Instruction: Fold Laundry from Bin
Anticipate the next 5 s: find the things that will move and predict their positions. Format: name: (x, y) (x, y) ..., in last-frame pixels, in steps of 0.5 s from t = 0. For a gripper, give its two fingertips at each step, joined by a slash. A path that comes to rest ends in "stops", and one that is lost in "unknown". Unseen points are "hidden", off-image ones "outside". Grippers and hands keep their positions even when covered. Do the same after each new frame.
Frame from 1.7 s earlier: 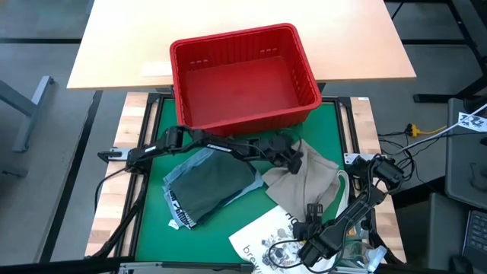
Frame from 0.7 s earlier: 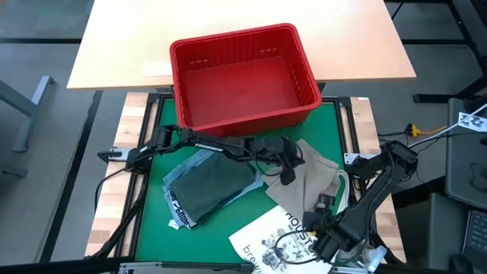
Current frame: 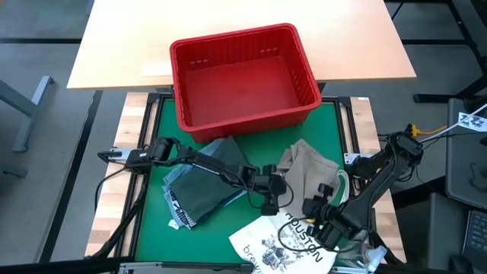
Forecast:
robot's left gripper: (282, 193)/(282, 193) (272, 187)/(272, 187) (268, 186)/(268, 186) (277, 190)/(277, 190) (291, 175)/(291, 175) (280, 169)/(280, 169) (289, 161)/(289, 161) (305, 165)/(305, 165) (297, 154)/(297, 154) (297, 148)/(297, 148) (303, 184)/(303, 184)
robot's right gripper: (305, 208)/(307, 202) (311, 216)/(313, 211) (317, 215)/(318, 210) (304, 218)/(306, 213) (316, 183)/(320, 179) (320, 188)/(323, 184) (324, 179)/(328, 175) (328, 172)/(332, 168) (329, 172)/(333, 169) (330, 175)/(334, 172) (320, 174)/(324, 171)

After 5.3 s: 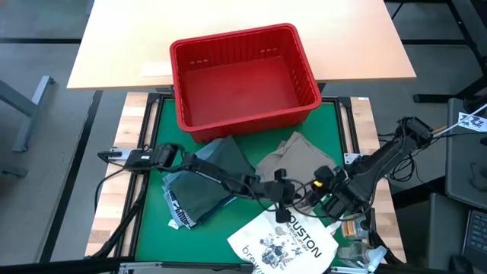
robot's left gripper: (301, 197)/(301, 197) (293, 206)/(293, 206) (293, 208)/(293, 208) (298, 206)/(298, 206) (298, 191)/(298, 195) (292, 186)/(293, 194) (272, 190)/(271, 198) stops
robot's right gripper: (310, 182)/(314, 179) (307, 185)/(311, 182) (312, 180)/(316, 178) (308, 199)/(310, 194) (306, 208)/(307, 203) (302, 212)/(304, 199) (292, 217)/(293, 203) (291, 211)/(292, 201) (292, 210)/(292, 203) (295, 211)/(296, 199) (295, 206)/(295, 202)

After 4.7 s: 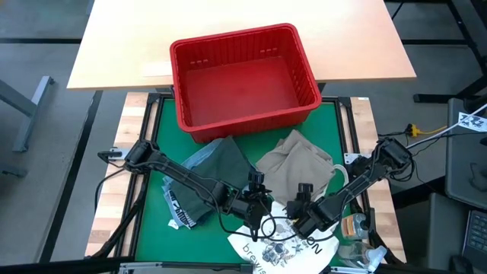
beige garment: (295, 170) (295, 170) (295, 170) (295, 170) (295, 170) (295, 170) (296, 169) (298, 168) (301, 166) (290, 161) (270, 154)
robot's left gripper: (272, 191)/(271, 199) (272, 191)/(271, 199) (267, 187)/(266, 195) (266, 186)/(265, 194) (268, 177)/(268, 185) (267, 185)/(265, 193) (268, 183)/(267, 190) (272, 177)/(271, 183) (275, 173)/(275, 174) (278, 150)/(278, 150) (253, 143)/(253, 143)
robot's right gripper: (295, 210)/(296, 200) (295, 204)/(295, 204) (295, 203)/(295, 203) (296, 197)/(297, 197) (297, 197)/(297, 197) (297, 198)/(297, 197) (297, 198)/(297, 198) (297, 199)/(297, 198) (299, 196)/(299, 196) (289, 184)/(289, 184) (267, 173)/(267, 173)

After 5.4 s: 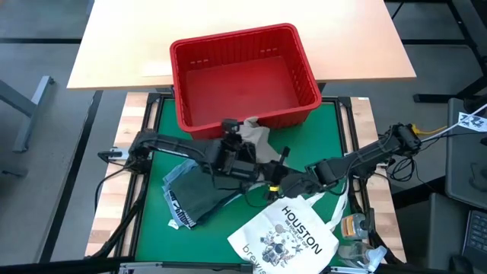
beige garment: (253, 149) (248, 149) (246, 152) (235, 158) (230, 165) (227, 168) (226, 170) (226, 172) (226, 175) stops
robot's left gripper: (241, 136)/(241, 136) (236, 141)/(236, 141) (231, 146)/(231, 146) (209, 166)/(209, 166) (186, 186)/(186, 186) (177, 187)/(177, 187) (177, 183)/(177, 189) (178, 189)/(179, 196) (206, 189)/(208, 195) (208, 209)/(208, 215) (202, 206)/(202, 211)
robot's right gripper: (255, 164)/(255, 164) (240, 164)/(240, 164) (239, 167)/(239, 167) (229, 177)/(229, 177) (209, 195)/(209, 195) (204, 199)/(204, 199) (204, 200)/(204, 196) (206, 196)/(205, 185) (222, 181)/(223, 170) (232, 192)/(230, 182) (235, 189)/(234, 180)

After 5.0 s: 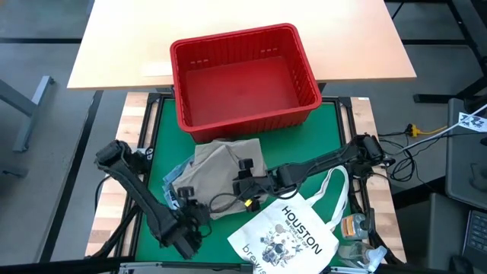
robot's left gripper: (202, 206)/(202, 211) (190, 189)/(193, 194) (179, 175)/(183, 179) (174, 173)/(177, 177) (190, 186)/(194, 190) (206, 208)/(208, 213) (203, 209)/(205, 213) (188, 217)/(190, 222) (170, 220)/(172, 225) (160, 226)/(164, 229) (161, 218)/(165, 222)
robot's right gripper: (235, 189)/(234, 180) (219, 170)/(219, 159) (223, 158)/(224, 150) (223, 156)/(225, 147) (232, 163)/(233, 153) (237, 183)/(237, 173) (238, 179)/(238, 170) (245, 175)/(245, 165) (270, 164)/(269, 154) (279, 162)/(280, 154) (278, 164)/(280, 156)

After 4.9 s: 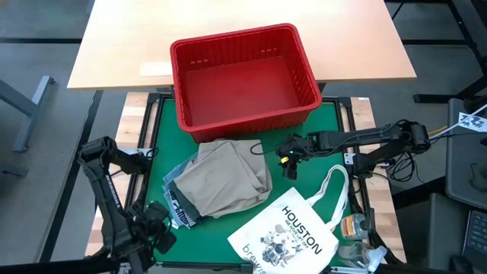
robot's left gripper: (161, 220)/(164, 223) (158, 212)/(165, 218) (159, 212)/(168, 218) (157, 214)/(166, 220) (165, 216)/(173, 221) (171, 216)/(179, 221) (174, 204)/(182, 207) (179, 199)/(188, 203) (177, 200)/(185, 205) (179, 220)/(186, 225) (203, 192)/(210, 198)
robot's right gripper: (278, 164)/(280, 156) (279, 166)/(280, 156) (278, 166)/(282, 153) (283, 169)/(285, 155) (281, 160)/(285, 148) (279, 168)/(282, 157) (279, 169)/(282, 158) (274, 170)/(277, 160) (275, 169)/(280, 159) (269, 173)/(273, 163) (263, 178)/(267, 169)

